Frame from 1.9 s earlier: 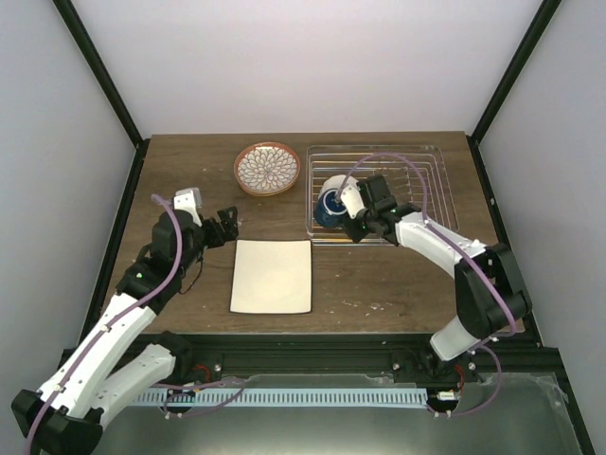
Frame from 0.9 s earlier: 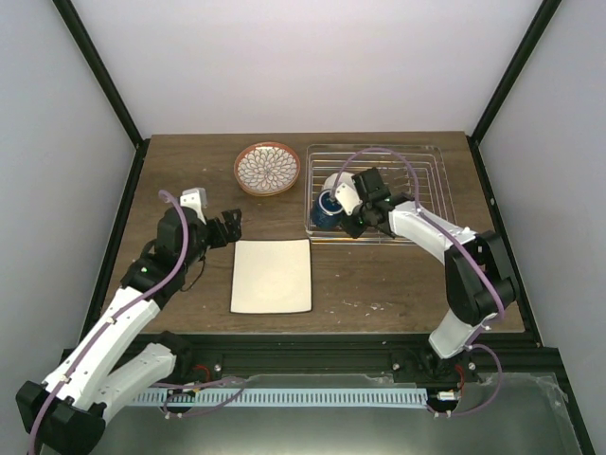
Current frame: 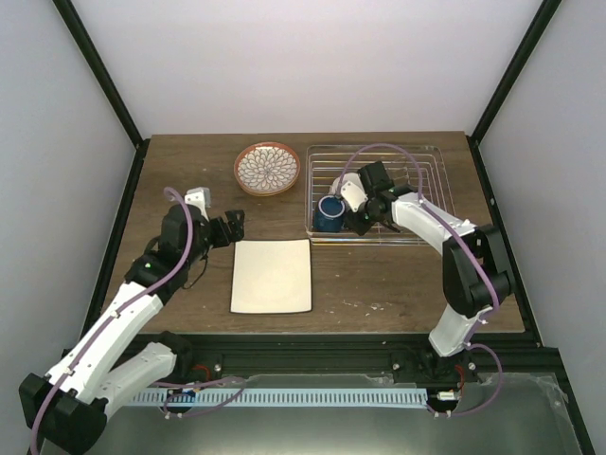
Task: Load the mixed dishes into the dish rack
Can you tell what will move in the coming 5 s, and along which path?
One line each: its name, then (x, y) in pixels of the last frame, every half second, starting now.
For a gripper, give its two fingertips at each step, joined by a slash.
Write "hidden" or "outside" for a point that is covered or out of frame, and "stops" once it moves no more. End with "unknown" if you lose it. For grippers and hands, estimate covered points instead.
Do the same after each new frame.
robot's left gripper: (210, 218)/(242, 212) (212, 216)/(245, 210) (217, 211)/(250, 206) (220, 239)/(252, 234) (220, 279)/(250, 271) (231, 286)/(255, 274) (241, 288)/(255, 280) (245, 294)/(246, 294) (247, 291)/(247, 290) (241, 287)/(241, 287) (241, 289)/(242, 289)
robot's right gripper: (348, 223)/(354, 218) (348, 222)/(357, 214) (356, 208)/(370, 199) (343, 219)/(365, 210) (333, 235)/(355, 227) (337, 236)/(359, 230) (341, 238)/(361, 233) (341, 242)/(361, 238) (338, 257)/(356, 252) (330, 266)/(347, 261) (322, 275)/(340, 270)

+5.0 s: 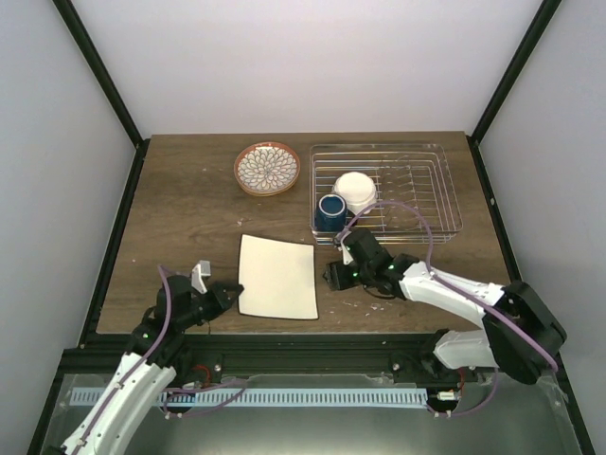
cream square plate: (277, 279) (280, 280) (282, 282) (283, 282) (281, 279) (280, 278) (278, 280) (277, 284) (280, 290) (281, 294) (278, 295)
robot's left gripper: (241, 289)/(242, 289) (243, 292)/(243, 291) (244, 291)/(244, 290) (244, 290)/(244, 290) (242, 287)/(242, 287) (241, 290)/(246, 286) (239, 291)/(247, 285) (236, 296)/(252, 285) stops
robot's right gripper: (321, 276)/(340, 271) (314, 286)/(331, 281) (308, 284)/(324, 279) (305, 289)/(318, 285) (304, 286)/(308, 285) (304, 288)/(308, 287) (304, 290)/(306, 289) (303, 291)/(305, 290) (308, 293)/(310, 292) (310, 293)/(312, 292) (304, 292)/(305, 291)

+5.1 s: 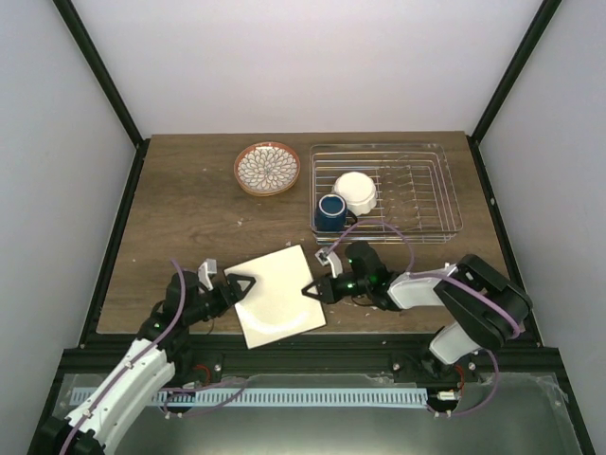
cream square plate: (276, 296) (272, 296) (269, 294) (268, 289) (267, 287) (266, 286) (281, 283) (296, 260) (309, 245) (317, 243) (330, 218)
robot's right gripper: (302, 292)/(304, 291) (298, 291)/(300, 290) (292, 287)/(294, 286) (287, 279)/(290, 278) (284, 274)/(286, 273) (286, 273)/(288, 272) (301, 267)/(303, 265) (315, 247)/(318, 246) (327, 233)/(329, 231) (333, 232)/(336, 231) (348, 211)/(351, 209)

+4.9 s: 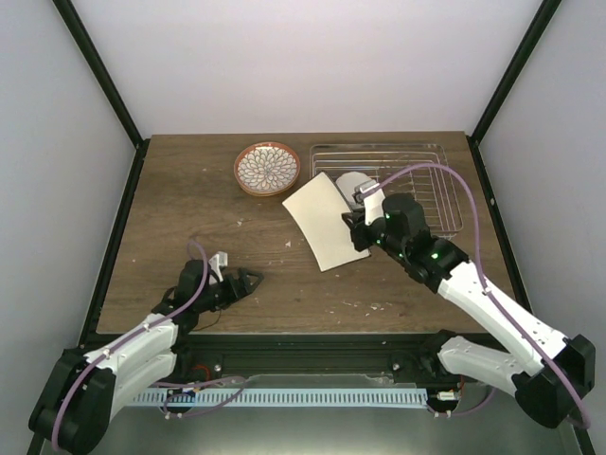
cream square plate: (328, 221) (347, 197) (377, 180) (400, 155) (404, 145) (405, 142) (404, 147) (403, 155) (403, 162) stops
robot's left gripper: (244, 288)/(262, 277) (244, 288)/(263, 276) (245, 287)/(263, 276) (249, 282)/(267, 272) (250, 278)/(269, 268) (255, 273)/(273, 263) (253, 270)/(273, 260) (249, 262)/(271, 251) (247, 259)/(270, 248) stops
robot's right gripper: (345, 214)/(348, 212) (366, 195)/(369, 194) (396, 178)/(399, 177) (418, 155)/(422, 155) (422, 147)/(426, 146) (420, 138)/(423, 136) (420, 145)/(423, 143) (422, 150)/(424, 147) (417, 158)/(419, 155) stops

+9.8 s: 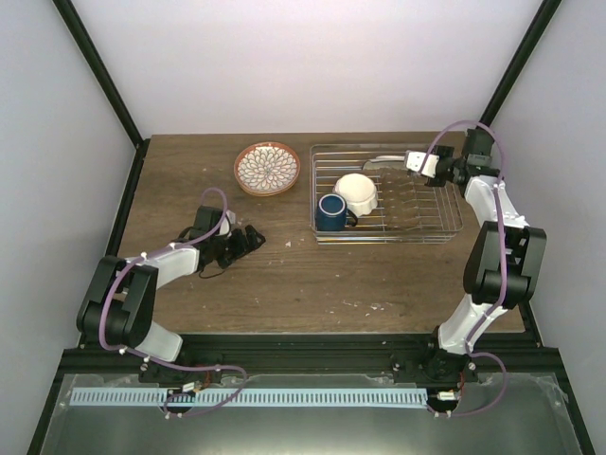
robot's left gripper: (241, 252)/(263, 239) (242, 251)/(264, 238) (242, 251)/(264, 238) (243, 249)/(265, 236) (242, 252)/(264, 240) (238, 222)/(262, 212) (232, 175)/(259, 165) (213, 167)/(239, 157) (217, 180)/(241, 169) (227, 175)/(243, 166) (233, 171)/(245, 165)
robot's right gripper: (412, 160)/(412, 157) (410, 163)/(415, 147) (408, 171)/(417, 144) (394, 190)/(407, 159) (382, 183)/(407, 151) (379, 184)/(413, 168) (375, 220)/(402, 218) (377, 224)/(405, 223) stops

